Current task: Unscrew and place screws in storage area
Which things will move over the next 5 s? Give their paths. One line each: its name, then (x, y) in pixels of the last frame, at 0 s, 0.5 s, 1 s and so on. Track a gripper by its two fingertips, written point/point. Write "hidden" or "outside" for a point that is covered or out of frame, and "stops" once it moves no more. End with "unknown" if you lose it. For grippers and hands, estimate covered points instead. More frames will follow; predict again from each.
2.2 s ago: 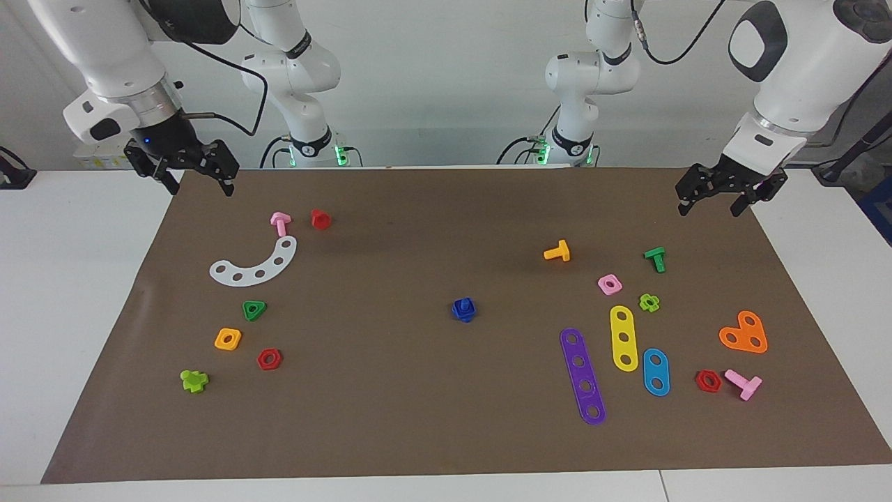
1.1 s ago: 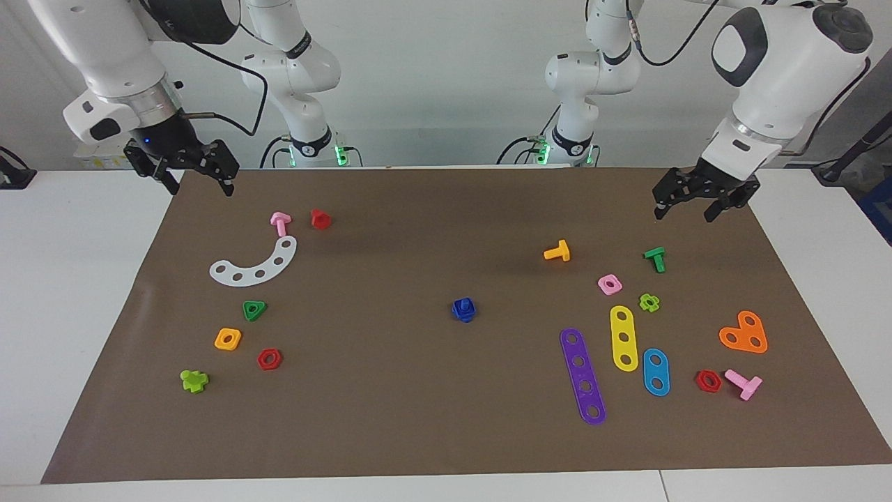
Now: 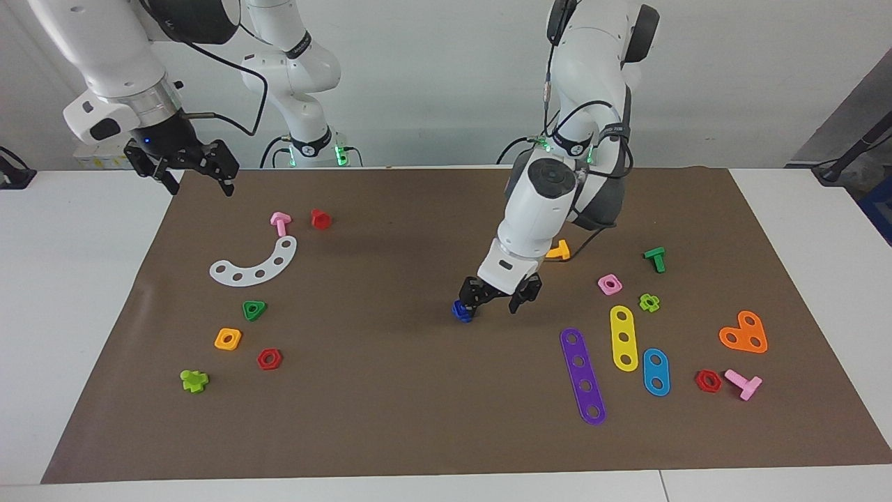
blue square nut: (464, 307) (464, 307) (464, 307) (464, 307) (464, 307) (464, 305) (464, 305) (476, 311) (494, 317) (572, 323) (578, 313)
robot's left gripper: (474, 313)/(512, 309) (459, 316)/(494, 312) (449, 311)/(481, 308) (452, 310)/(480, 307) (452, 309)/(476, 307) (454, 309)/(474, 307) (455, 308)/(473, 306) (455, 308)/(474, 305) (510, 325)/(529, 319) (564, 319)/(584, 319) (563, 304)/(582, 305)

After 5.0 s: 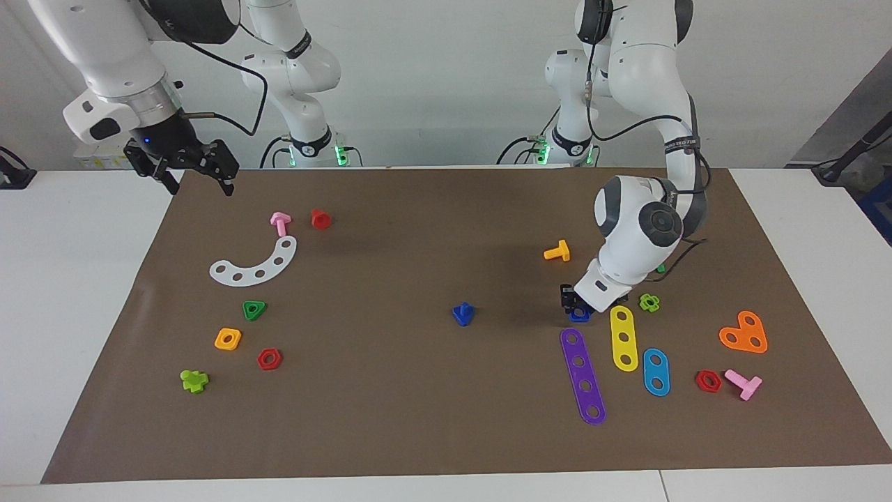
blue triangular-head screw: (463, 314) (463, 314) (463, 314) (463, 314) (463, 314) (463, 314) (463, 314) (463, 314) (439, 316) (318, 315) (284, 313)
robot's left gripper: (564, 305)/(582, 306) (559, 299)/(587, 301) (611, 289)/(651, 288) (683, 252)/(726, 251) (685, 222)/(733, 222) (681, 212)/(731, 214) (669, 184)/(720, 186) (666, 190)/(716, 191) (671, 201)/(721, 202) stops
robot's right gripper: (176, 190)/(227, 192) (178, 189)/(229, 191) (273, 227)/(321, 227) (390, 280)/(433, 281) (441, 307)/(476, 305) (448, 310)/(473, 309) (450, 310)/(470, 309) (460, 309)/(467, 309) (395, 317)/(403, 317) (289, 304)/(297, 303) (279, 307)/(287, 307)

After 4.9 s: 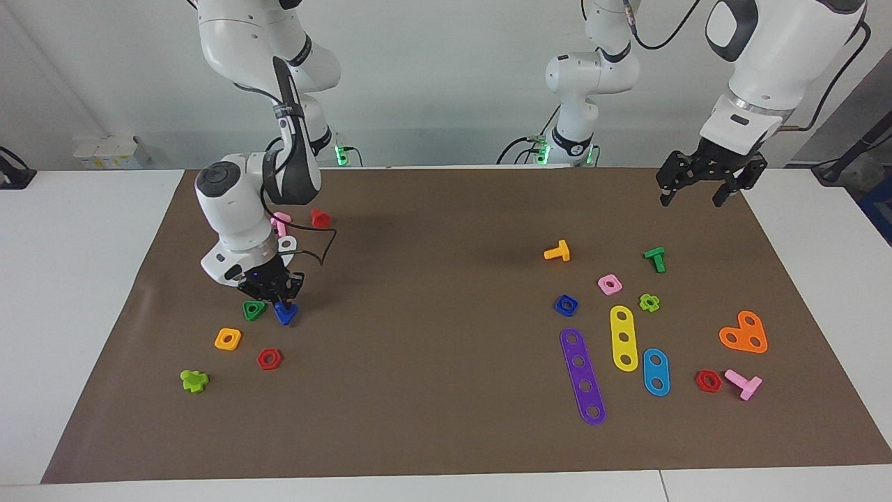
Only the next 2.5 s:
robot's right gripper: (279, 307)/(286, 307) (276, 308)/(284, 308) (262, 310)/(291, 308) (224, 277)/(268, 281) (174, 185)/(224, 192) (176, 178)/(227, 185)

